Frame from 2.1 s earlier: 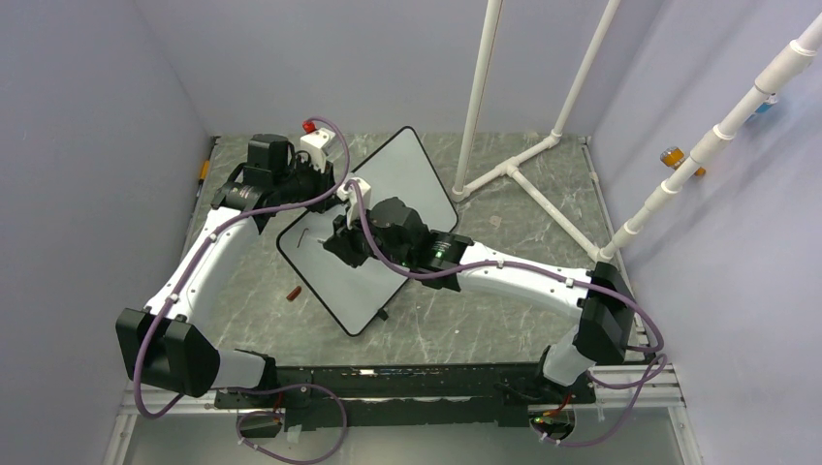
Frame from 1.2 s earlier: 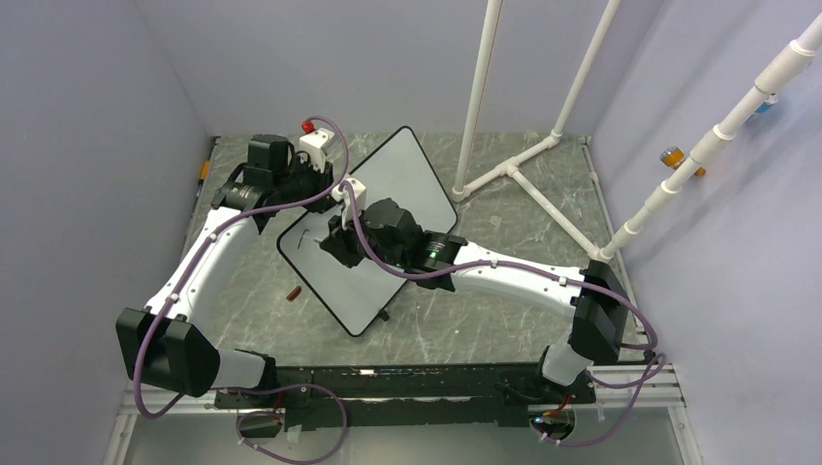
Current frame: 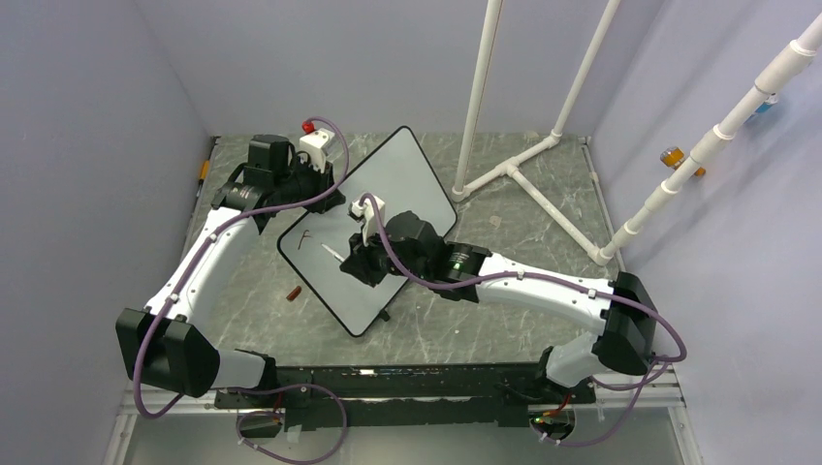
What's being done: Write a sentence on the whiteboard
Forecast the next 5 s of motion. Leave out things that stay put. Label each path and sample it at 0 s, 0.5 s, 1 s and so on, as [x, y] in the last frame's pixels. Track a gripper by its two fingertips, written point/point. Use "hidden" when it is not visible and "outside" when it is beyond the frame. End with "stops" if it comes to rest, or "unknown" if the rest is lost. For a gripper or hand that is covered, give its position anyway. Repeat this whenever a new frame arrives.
black-framed whiteboard: [367, 231] [363, 231] [352, 234] [319, 251] [276, 268] [258, 272] stops
white marker pen: [345, 262] [359, 265] [380, 268] [384, 266] [394, 261] [403, 252] [406, 259] [408, 267] [408, 262] [409, 251] [410, 251]
wire easel stand with black feet: [375, 267] [379, 266] [383, 263] [369, 247] [353, 246] [343, 252] stops
robot's left gripper: [339, 197]/[343, 199] [329, 202]/[334, 204] [298, 214]/[303, 217] [307, 224]/[308, 225] [321, 210]/[330, 216] [337, 215]/[353, 241] [381, 241]/[381, 275] [389, 261]/[389, 261] [389, 259]/[389, 260] stops
robot's right gripper: [342, 266]/[344, 263] [361, 272]/[364, 269] [377, 272]/[380, 270] [380, 270]/[383, 267] [393, 261]/[396, 258] [398, 255]/[400, 253] [392, 269]/[394, 266] [391, 275]/[393, 273] [398, 259]/[406, 250] [395, 250]/[400, 245] [390, 257]/[395, 252]

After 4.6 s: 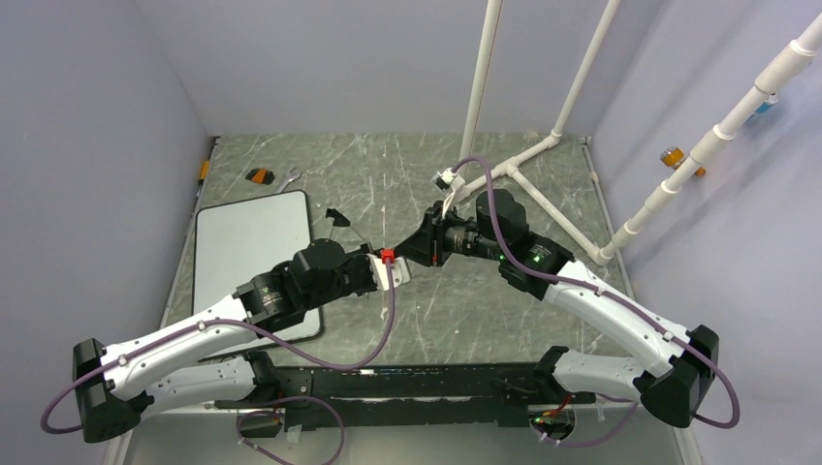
white marker pen: [410, 249] [410, 251] [410, 253] [409, 253] [408, 253] [406, 248] [408, 241] [420, 236] [428, 238] stops
robot's left gripper: [394, 256]/[394, 257] [392, 253]/[393, 254] [391, 254]/[392, 255] [391, 254]/[391, 255] [391, 256]/[391, 257] [385, 251]/[390, 264] [338, 263]/[374, 281] [300, 302]/[339, 304] [294, 311]/[323, 325] [303, 313]/[324, 328] [301, 311]/[320, 324]
robot's right gripper: [394, 249]/[398, 246] [390, 258]/[394, 254] [390, 257]/[395, 252] [389, 259]/[392, 256] [388, 259]/[392, 255] [388, 257]/[389, 255] [401, 238]/[403, 236] [413, 233]/[415, 232] [421, 233]/[424, 231] stops

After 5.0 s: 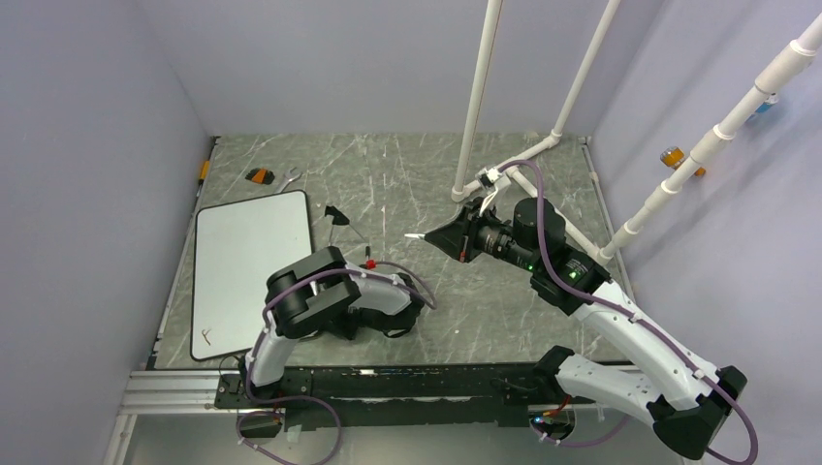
black-framed whiteboard: [256, 274] [246, 271] [240, 268] [255, 256] [279, 236] [285, 226] [272, 225] [265, 224] [257, 224] [250, 223] [248, 222]
white marker pen: [434, 238] [437, 238] [440, 238] [439, 234] [437, 230] [435, 232] [432, 232] [426, 230] [417, 224] [408, 219] [404, 219]
robot's left gripper: [300, 311]/[319, 325] [298, 316]/[313, 325] [297, 317]/[297, 317] [312, 293]/[312, 293] [320, 258]/[320, 258] [285, 250]/[285, 250] [271, 263]/[271, 263] [261, 255]/[261, 255] [254, 257]/[254, 257] [244, 287]/[247, 286] [248, 283]/[249, 282]
robot's right gripper: [427, 234]/[430, 233] [429, 235]/[431, 234] [433, 234]/[435, 233] [434, 234]/[436, 233] [432, 226]/[434, 225] [430, 229]/[433, 228] [427, 229]/[429, 228] [424, 231]/[426, 230] [406, 220]/[408, 220] stops

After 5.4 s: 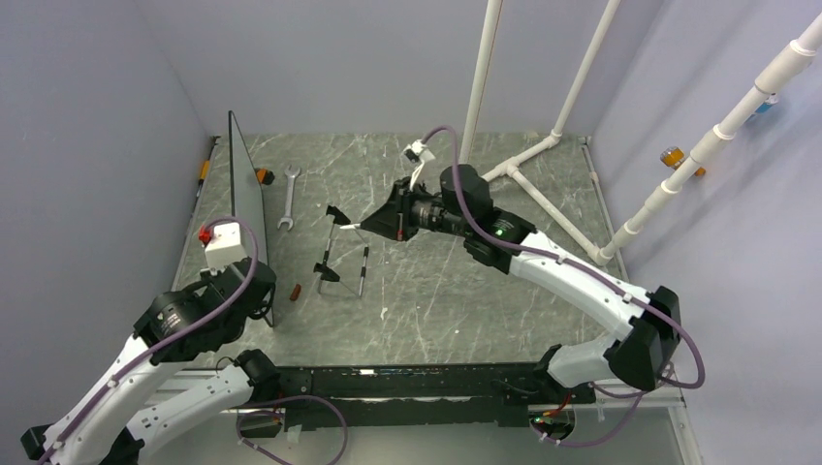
white marker pen: [369, 225] [418, 258] [412, 282] [417, 313] [417, 328] [417, 328] [417, 328] [417, 328] [418, 327] [419, 325] [431, 356]
wire easel stand with black feet: [343, 249] [343, 249] [343, 249] [343, 249] [343, 249] [343, 249] [343, 249] [340, 245] [339, 242] [360, 271] [366, 279]
robot's right gripper: [363, 222]/[366, 221] [408, 257]/[410, 257] [400, 281]/[401, 281] [397, 278]/[420, 278] [353, 221]/[388, 212] [332, 220]/[367, 208] [317, 216]/[348, 204] [331, 213]/[344, 208] [377, 199]/[379, 199] [372, 221]/[386, 217] [371, 205]/[398, 196]

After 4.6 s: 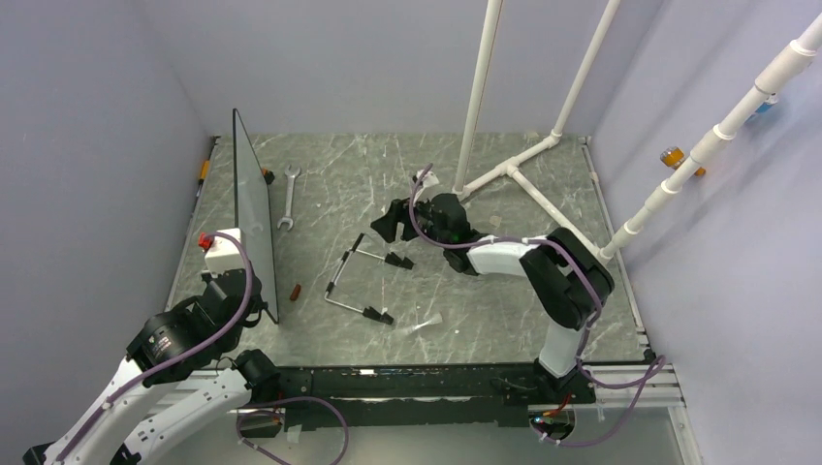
black-framed whiteboard: [254, 220] [256, 220] [267, 216] [277, 212] [285, 210] [287, 209] [298, 209] [309, 211] [301, 218] [321, 226] [335, 202]
white marker pen: [420, 325] [435, 367] stops
silver wrench: [289, 198] [289, 198] [292, 197] [298, 196] [304, 195] [307, 194] [312, 193] [320, 193] hidden hidden hidden
robot's left gripper: [254, 278]/[254, 278] [255, 277]/[255, 277] [264, 272]/[264, 272] [271, 269]/[271, 269] [277, 265]/[277, 265] [279, 264]/[280, 264] [284, 262]/[284, 263] [299, 269]/[300, 269] [298, 273]/[320, 282] [266, 250]/[310, 259] [249, 249]/[294, 252]
robot's right gripper: [372, 224]/[393, 216] [363, 183]/[392, 176] [302, 179]/[334, 175] [278, 190]/[311, 187] [277, 193]/[311, 192] [282, 181]/[318, 180] [267, 168]/[302, 169] [301, 189]/[308, 190] [311, 200]/[314, 200] [324, 196]/[327, 196] [344, 173]/[347, 173]

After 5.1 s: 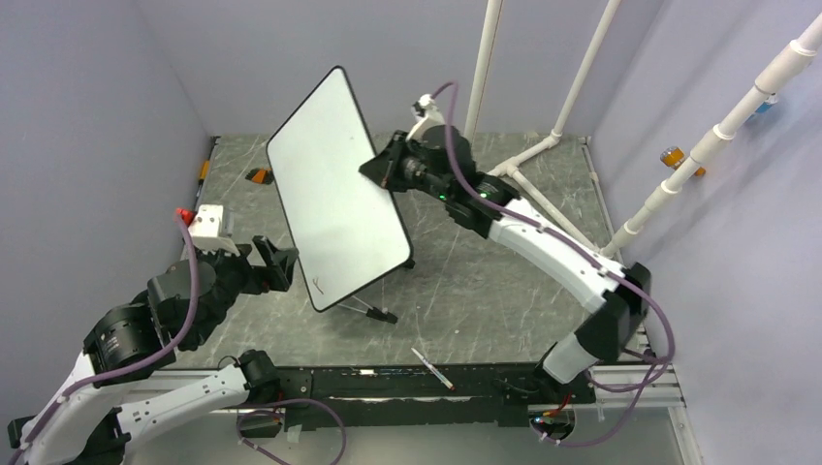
black-framed whiteboard: [338, 193] [391, 158] [408, 152] [388, 158] [370, 156] [359, 157] [357, 177] [344, 188] [325, 209] [322, 233] [337, 238]
robot's left gripper: [253, 245]/[297, 247] [303, 212]/[339, 218] [304, 180]/[314, 182] [314, 170]/[312, 174] [317, 175]/[315, 178] [312, 180]/[311, 181] [308, 183]/[308, 183] [307, 193]/[307, 193] [296, 198]/[296, 198] [313, 218]/[314, 218] [333, 221]/[334, 221]
robot's right gripper: [362, 166]/[364, 166] [451, 139]/[453, 139] [462, 145]/[463, 146] [449, 145]/[450, 145] [431, 147]/[431, 148] [423, 140]/[423, 140] [424, 140]/[429, 142] [440, 135]/[463, 139] [457, 150]/[491, 153] [459, 179]/[495, 180] [459, 187]/[495, 188]

